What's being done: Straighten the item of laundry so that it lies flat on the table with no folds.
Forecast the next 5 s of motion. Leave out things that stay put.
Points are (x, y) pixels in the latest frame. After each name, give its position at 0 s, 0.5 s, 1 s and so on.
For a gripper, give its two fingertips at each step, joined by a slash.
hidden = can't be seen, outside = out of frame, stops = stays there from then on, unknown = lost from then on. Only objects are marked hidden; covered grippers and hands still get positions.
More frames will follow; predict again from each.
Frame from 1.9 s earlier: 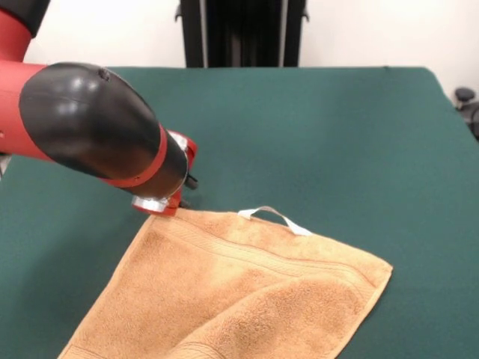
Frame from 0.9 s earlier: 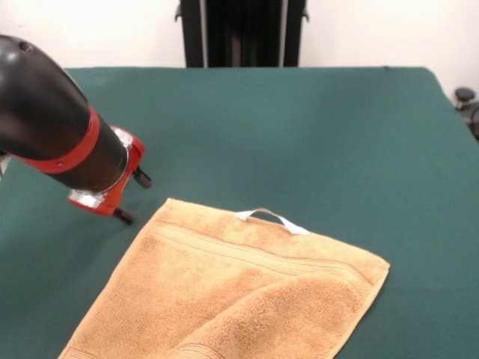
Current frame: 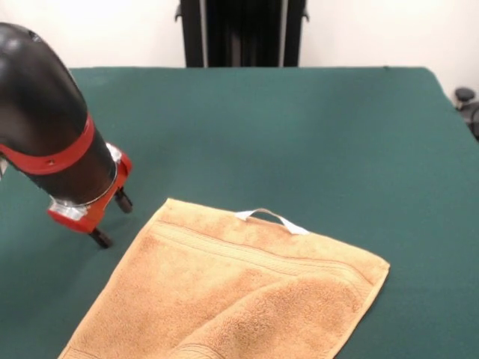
gripper: (132, 206)/(116, 230) (131, 205)/(117, 230) (136, 196)/(123, 221) (132, 174)/(119, 200) (135, 128)/(121, 155) (150, 119)/(137, 148) (153, 123)/(140, 151) (142, 150)/(127, 176) (134, 186)/(116, 211) (141, 201)/(125, 224) (160, 198)/(148, 222)

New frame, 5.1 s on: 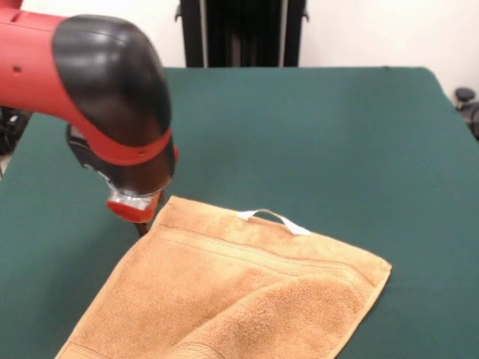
gripper: (164, 196)/(153, 220) (163, 195)/(152, 220) (161, 197)/(150, 221) (154, 194)/(142, 218) (115, 168)/(101, 192) (95, 169)/(83, 194) (102, 170)/(92, 194) (123, 170)/(113, 195) (133, 172)/(122, 197) (152, 180)/(143, 205) (170, 184)/(162, 208)

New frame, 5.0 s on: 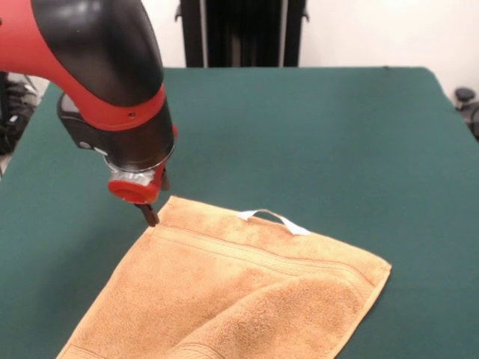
gripper: (170, 184)/(162, 208) (187, 184)/(180, 209) (193, 185)/(186, 210) (202, 193)/(195, 218) (202, 193)/(195, 219) (202, 193)/(195, 219) (200, 210)/(200, 210) stops

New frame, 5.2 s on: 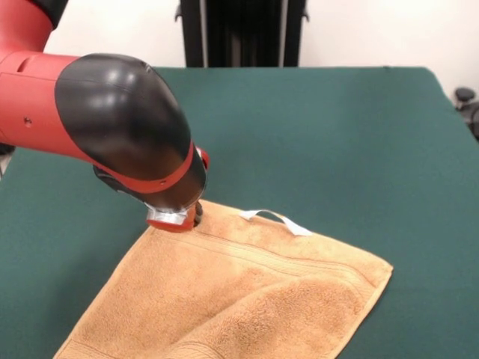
gripper: (200, 209)/(200, 209) (202, 201)/(199, 209) (205, 183)/(198, 210) (205, 184)/(198, 211) (199, 185)/(192, 211) (198, 187)/(191, 212) (198, 187)/(190, 213) (189, 214)/(189, 214) (189, 214)/(189, 214) (190, 213)/(190, 213) (192, 200)/(191, 204)

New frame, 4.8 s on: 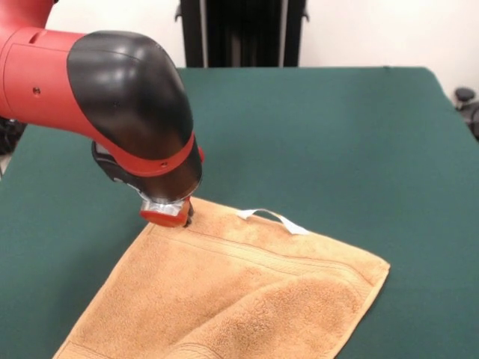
gripper: (191, 209)/(191, 209) (196, 175)/(189, 201) (194, 174)/(187, 200) (194, 174)/(187, 200) (194, 176)/(187, 202) (193, 180)/(185, 205) (192, 182)/(184, 206) (192, 182)/(184, 207) (184, 208)/(184, 208) stops

